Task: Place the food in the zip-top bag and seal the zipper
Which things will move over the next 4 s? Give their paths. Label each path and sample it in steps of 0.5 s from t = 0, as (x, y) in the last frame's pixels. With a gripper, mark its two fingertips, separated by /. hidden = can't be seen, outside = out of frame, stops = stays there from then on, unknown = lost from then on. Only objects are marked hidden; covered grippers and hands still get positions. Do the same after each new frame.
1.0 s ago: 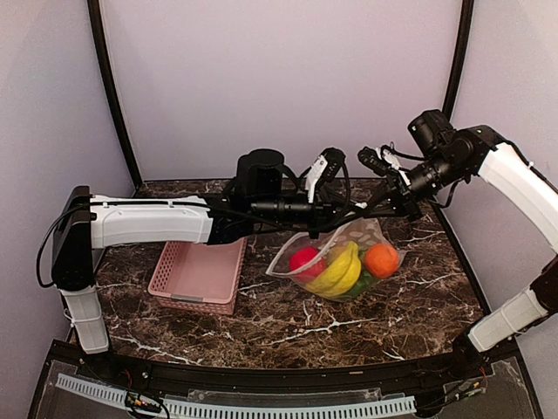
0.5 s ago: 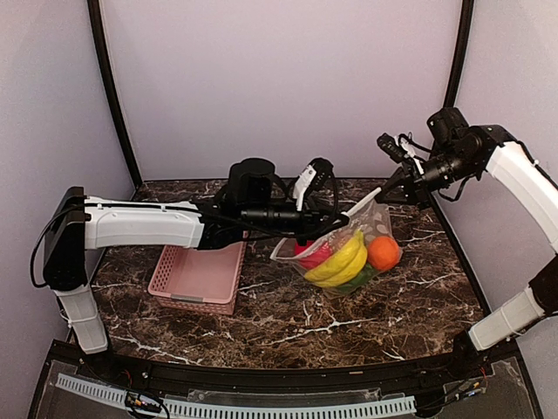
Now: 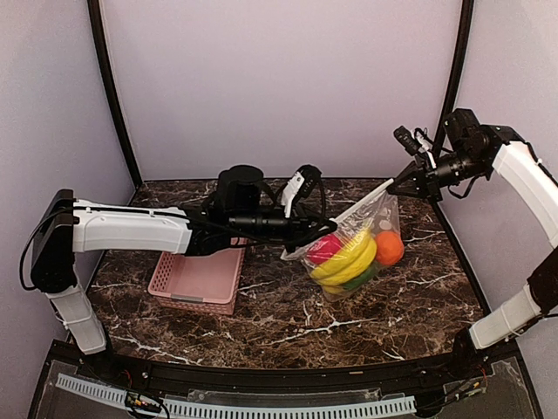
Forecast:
clear polka-dot zip-top bag: (352, 244) (359, 244) (365, 238) (365, 237) (359, 241) (353, 246) (346, 253) (339, 261) (338, 261)
red apple: (324, 250) (331, 249) (339, 243) (341, 241) (335, 242) (329, 244) (321, 251) (316, 263) (316, 264)
yellow banana bunch: (347, 261) (355, 260) (361, 254) (362, 252) (353, 255) (343, 258) (334, 266) (332, 276) (332, 276)
orange fruit: (388, 248) (392, 245) (393, 238) (392, 237) (384, 243) (374, 249) (366, 257) (366, 263) (366, 264)
green vegetable: (360, 275) (367, 273) (370, 267) (370, 265) (363, 259) (355, 252) (348, 247) stops
robot's left gripper: (332, 225)/(334, 227) (324, 234)/(325, 236) (318, 244)/(319, 246) (319, 240)/(320, 242) (313, 236)/(315, 238) (318, 200)/(320, 201) (298, 253)/(301, 257) (277, 227)/(288, 249) (164, 177)/(199, 188)
robot's right gripper: (390, 190)/(390, 190) (395, 190)/(395, 190) (403, 190)/(403, 190) (402, 190)/(402, 190) (399, 185)/(399, 185) (398, 163)/(398, 163) (400, 227)/(400, 222) (411, 210)/(416, 200) (422, 172)/(445, 161)

